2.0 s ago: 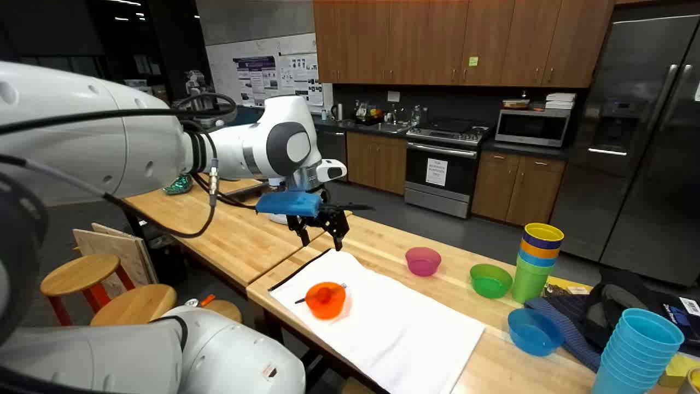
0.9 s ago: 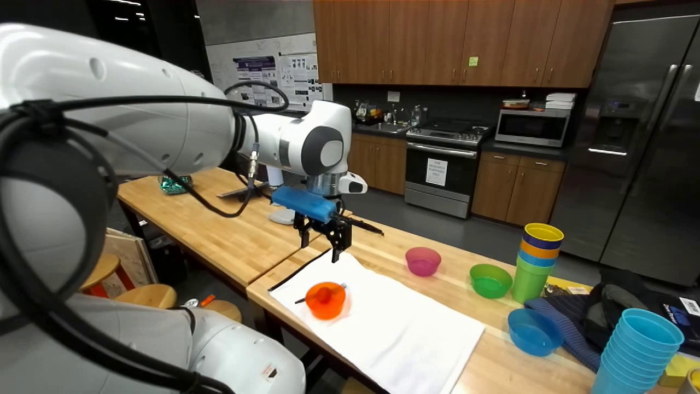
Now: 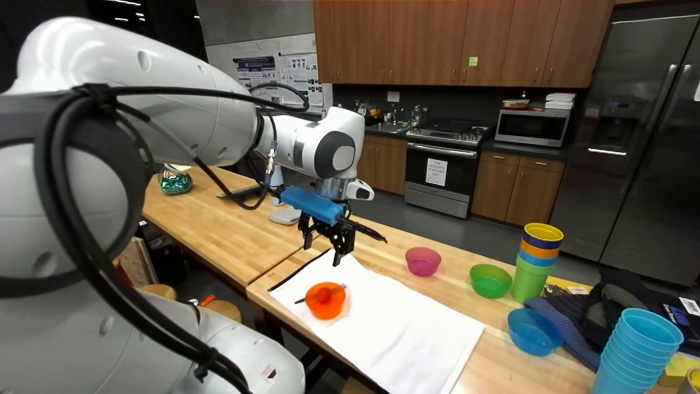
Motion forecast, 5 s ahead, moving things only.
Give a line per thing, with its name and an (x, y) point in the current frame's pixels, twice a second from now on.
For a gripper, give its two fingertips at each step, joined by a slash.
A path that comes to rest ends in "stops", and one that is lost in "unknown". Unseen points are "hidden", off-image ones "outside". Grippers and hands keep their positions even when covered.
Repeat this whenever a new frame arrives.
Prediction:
gripper: (335, 266)/(309, 251) (328, 273)/(302, 259) (334, 279)/(307, 268) (340, 283)/(314, 273) (341, 289)/(317, 279) (338, 295)/(314, 285) (339, 298)/(315, 289) (339, 296)/(320, 289) (338, 293)/(318, 286) stops

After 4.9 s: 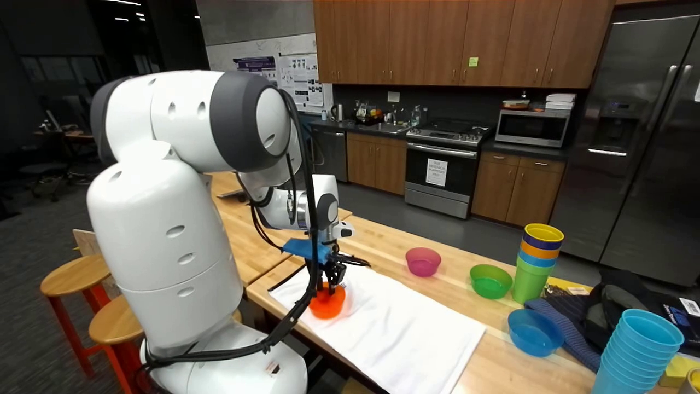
gripper: (332, 294)/(321, 290) (331, 294)/(316, 289) (329, 295)/(315, 290) (330, 299)/(315, 294) (335, 303)/(312, 296) (336, 306)/(314, 301) (330, 308)/(321, 306) (319, 297)/(316, 296) (320, 293)/(308, 290) (335, 292)/(310, 293) (340, 289)/(314, 291)

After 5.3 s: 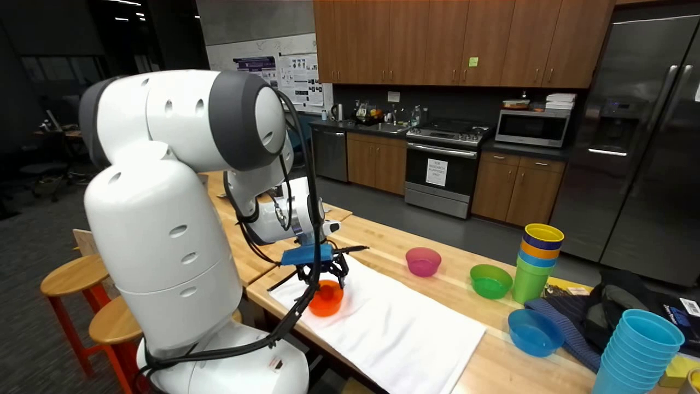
small red ball: (326, 293) (326, 293) (326, 293) (326, 293) (326, 293) (326, 293) (326, 293) (326, 292) (325, 290) (325, 286) (329, 276)
gripper: (342, 288)/(316, 291) (345, 290)/(319, 292) (342, 284)/(316, 288) (338, 290)/(321, 292) (339, 289)/(321, 292) (338, 287)/(320, 289) (336, 290)/(319, 291) (335, 291)/(321, 292) (334, 291)/(320, 292) (332, 286)/(318, 286) (335, 277)/(321, 277)

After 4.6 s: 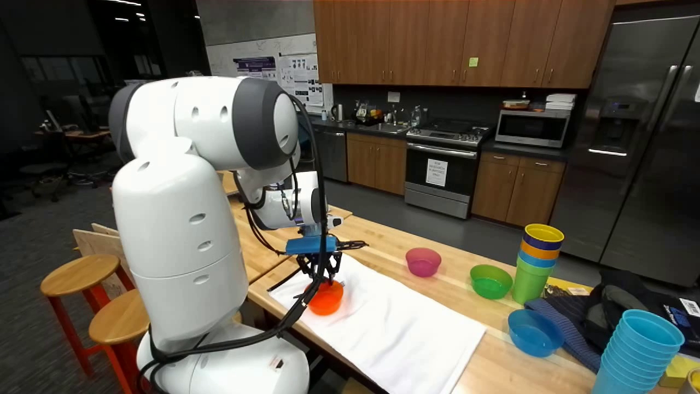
small red ball: (325, 285) (330, 274) (358, 267) (379, 278) (394, 297) (400, 303) (407, 310) (412, 313) (412, 316) stops
gripper: (332, 284)/(318, 284) (338, 274)/(324, 275) (366, 270)/(352, 268) (389, 282)/(375, 277) (403, 302)/(389, 293) (410, 327)/(397, 316) (417, 324)/(403, 314) (420, 318)/(406, 310) (422, 327)/(405, 317) (423, 328)/(403, 315) (423, 321)/(396, 307)

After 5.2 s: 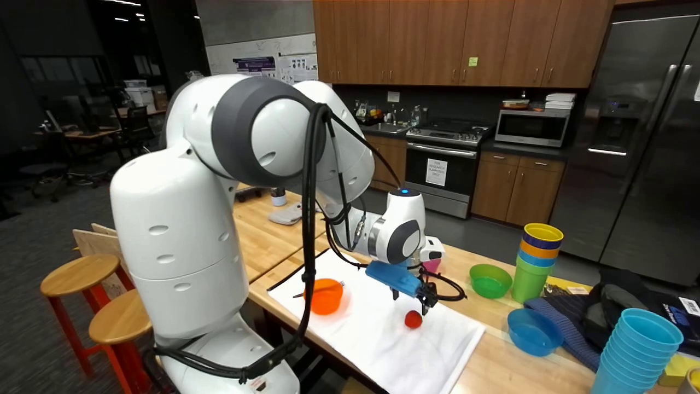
gripper: (424, 313)/(398, 299) (433, 301)/(408, 284) (435, 295)/(419, 271) (439, 284)/(428, 259) (438, 282)/(430, 257) (417, 279)/(409, 256) (421, 284)/(413, 261) (431, 283)/(423, 259) (435, 284)/(424, 263) (436, 283)/(423, 263) (436, 290)/(423, 270)

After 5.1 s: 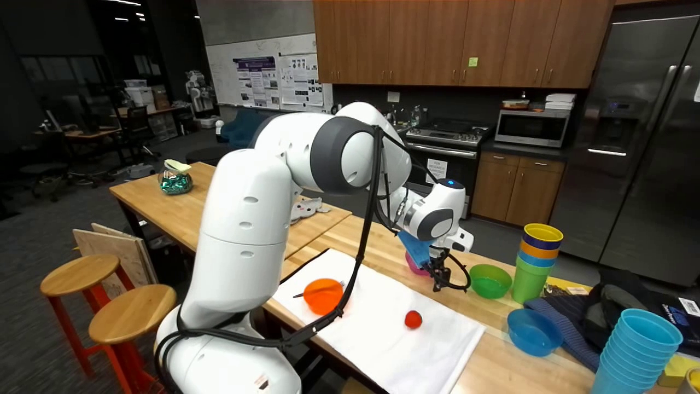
pink plastic bowl: (423, 262) (423, 260) (423, 260) (422, 261) (421, 262) (421, 262) (419, 262) (414, 265) (411, 270) stops
gripper: (436, 290)/(423, 271) (435, 291)/(422, 271) (439, 286)/(425, 266) (443, 278)/(429, 259) (441, 276)/(427, 257) (430, 279)/(415, 259) (427, 281)/(418, 269) (422, 276)/(422, 275) (423, 277)/(422, 276) (422, 284)/(422, 284) (427, 279)/(426, 279)

